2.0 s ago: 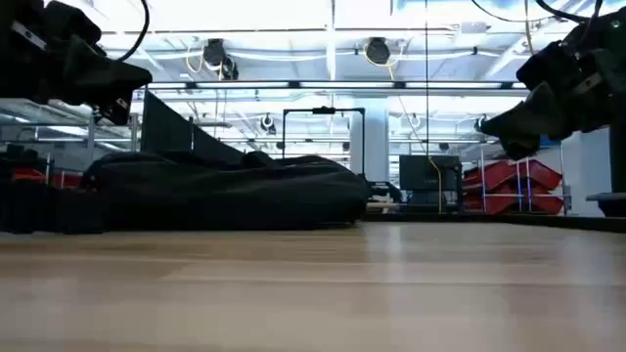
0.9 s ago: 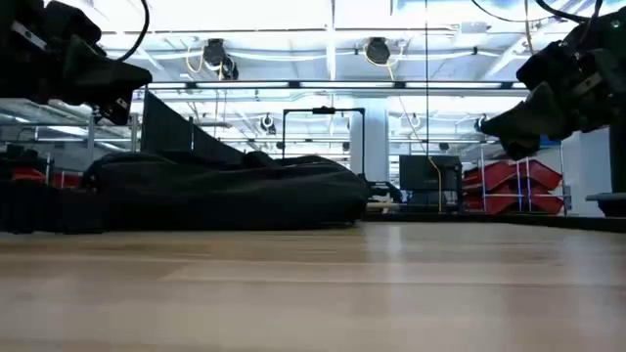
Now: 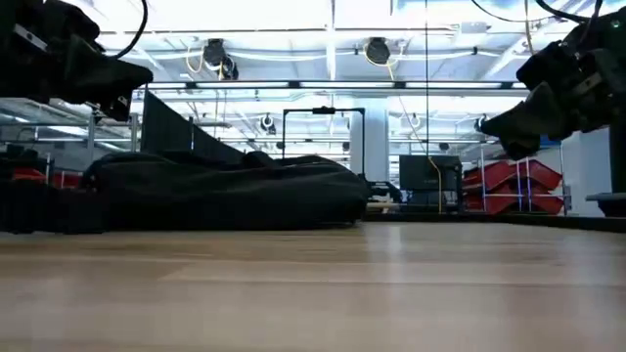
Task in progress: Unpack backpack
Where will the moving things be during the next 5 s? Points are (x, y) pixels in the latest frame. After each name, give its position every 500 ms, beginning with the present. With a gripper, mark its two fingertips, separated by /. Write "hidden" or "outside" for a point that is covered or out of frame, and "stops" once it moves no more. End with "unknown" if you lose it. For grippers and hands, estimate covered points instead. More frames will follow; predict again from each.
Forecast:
black backpack: (220, 194) (220, 194) (220, 194) (220, 194) (220, 194) (230, 194) (246, 194) (261, 191) (263, 191) (239, 189) (209, 186)
left gripper: (153, 77)/(150, 74) (160, 68)/(158, 66) (178, 69)/(175, 68) (193, 94)/(193, 92) (170, 146)/(178, 144) (196, 171)/(206, 169) (263, 170)/(269, 168) (263, 133)/(267, 131) (218, 166)/(226, 164) (215, 164)/(223, 162) (224, 150)/(231, 148)
right gripper: (481, 129)/(484, 126) (481, 129)/(484, 126) (481, 129)/(484, 126) (481, 129)/(484, 126) (481, 129)/(484, 126) (477, 126)/(480, 123) (472, 121)/(475, 118) (468, 107)/(470, 104) (448, 138)/(447, 136) (402, 149)/(400, 147) (352, 152)/(349, 149)

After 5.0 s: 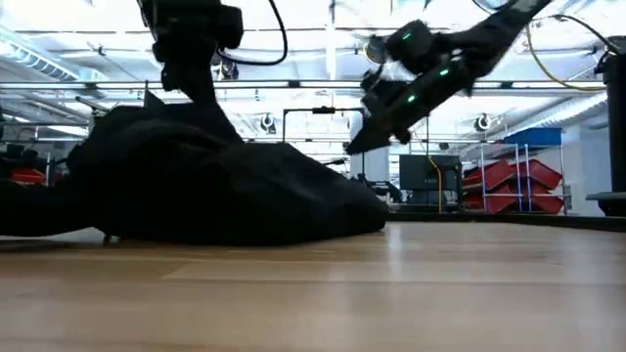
black backpack: (207, 186) (210, 188) (215, 190) (220, 191) (209, 192) (178, 193) (161, 194) (161, 194) (189, 194) (247, 196) (281, 195)
left gripper: (225, 149)/(232, 147) (186, 181)/(196, 179) (215, 149)/(222, 146) (253, 107)/(257, 104) (268, 104)/(270, 102) (254, 148)/(259, 146) (244, 170)/(249, 168) (232, 146)/(236, 144) (217, 141)/(222, 138) (205, 184)/(213, 181) (214, 180)/(221, 178)
right gripper: (348, 153)/(345, 150) (382, 199)/(376, 196) (398, 178)/(393, 175) (411, 147)/(408, 144) (421, 143)/(418, 141) (426, 172)/(422, 169) (419, 186)/(415, 184) (382, 166)/(379, 163) (369, 160)/(365, 157) (402, 196)/(393, 192) (391, 160)/(383, 156)

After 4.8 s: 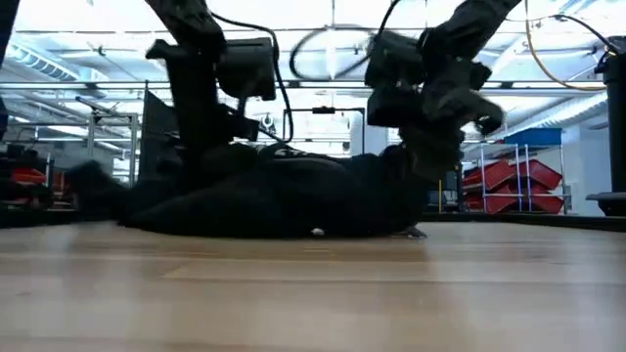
black backpack: (272, 196) (291, 194) (291, 194) (290, 193) (282, 187) (283, 190) (284, 191) (283, 183) (287, 171) (291, 156) (291, 164)
left gripper: (207, 198)/(217, 196) (222, 159)/(226, 157) (205, 93)/(209, 90) (202, 91)/(205, 88) (203, 90)/(207, 87) (192, 117)/(198, 113) (192, 155)/(206, 150) (217, 174)/(235, 170) (243, 153)/(252, 150) (241, 109)/(247, 106) (216, 83)/(222, 79)
right gripper: (419, 202)/(409, 198) (359, 111)/(353, 108) (376, 106)/(369, 100) (367, 213)/(354, 200) (321, 125)/(317, 122) (355, 145)/(349, 142) (385, 167)/(377, 164) (396, 175)/(387, 171) (392, 159)/(385, 155) (382, 109)/(376, 104) (359, 81)/(354, 77)

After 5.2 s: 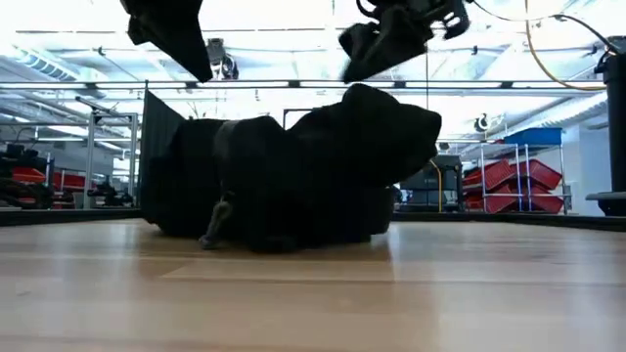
black backpack: (291, 174) (291, 174) (295, 173) (308, 172) (324, 175) (335, 177) (345, 179) (354, 181) (386, 180) stops
left gripper: (203, 82)/(210, 78) (190, 103)/(201, 98) (213, 157)/(227, 152) (231, 149)/(238, 146) (227, 105)/(232, 102) (222, 94)/(227, 91) (217, 91)/(221, 89) (211, 89)/(216, 87) (219, 136)/(224, 132) (219, 175)/(224, 171) (210, 189)/(216, 185)
right gripper: (347, 83)/(342, 79) (333, 132)/(321, 125) (389, 168)/(378, 162) (403, 171)/(395, 166) (356, 96)/(350, 92) (346, 107)/(340, 103) (345, 139)/(339, 135) (344, 171)/(337, 167) (379, 164)/(373, 161) (383, 161)/(377, 158) (382, 160)/(376, 157)

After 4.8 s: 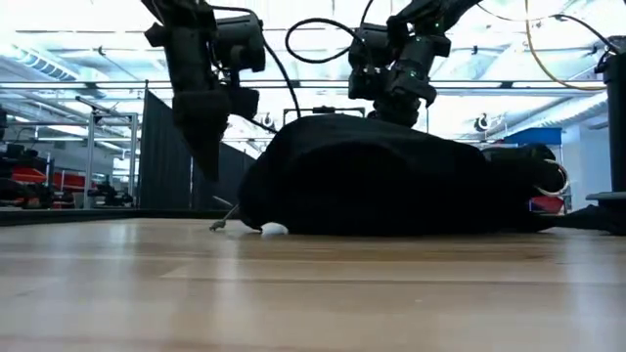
left gripper: (212, 182)/(217, 179) (207, 199)/(215, 195) (227, 208)/(236, 204) (233, 222)/(241, 216) (232, 221)/(236, 218) (246, 185)/(250, 182) (260, 148)/(264, 145) (248, 150)/(254, 146) (249, 134)/(254, 130) (250, 124)/(254, 121) (248, 123)/(252, 120)
right gripper: (382, 160)/(377, 157) (382, 160)/(376, 157) (379, 160)/(373, 157) (379, 160)/(373, 157) (375, 158)/(369, 155) (335, 140)/(331, 136) (296, 121)/(292, 117) (282, 125)/(278, 121) (277, 122)/(274, 117) (272, 112)/(268, 107) (264, 119)/(261, 112)

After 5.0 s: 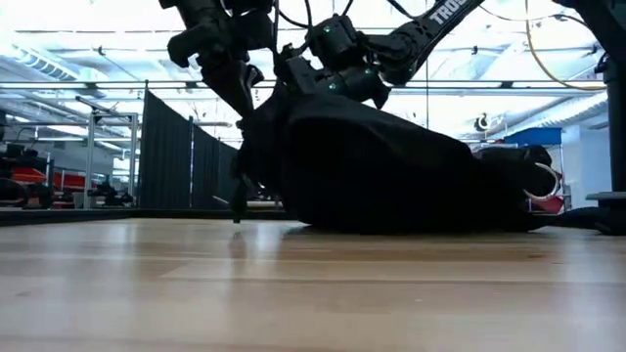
black backpack: (383, 169) (383, 169) (386, 171) (389, 171) (394, 173) (394, 173) (395, 173) (397, 176) (391, 178) (372, 180) (360, 181)
left gripper: (248, 123)/(252, 120) (247, 123)/(251, 120) (249, 131)/(255, 126) (255, 152)/(263, 146) (271, 182)/(277, 177) (261, 175)/(266, 171) (268, 179)/(275, 174) (273, 188)/(280, 182) (254, 189)/(259, 186) (225, 196)/(230, 193) (207, 199)/(212, 198)
right gripper: (264, 119)/(261, 112) (275, 119)/(271, 114) (293, 122)/(290, 118) (307, 129)/(303, 125) (311, 132)/(307, 128) (312, 131)/(308, 127) (312, 131)/(308, 127) (316, 137)/(312, 133) (331, 143)/(326, 139) (344, 136)/(339, 132) (337, 147)/(332, 142)

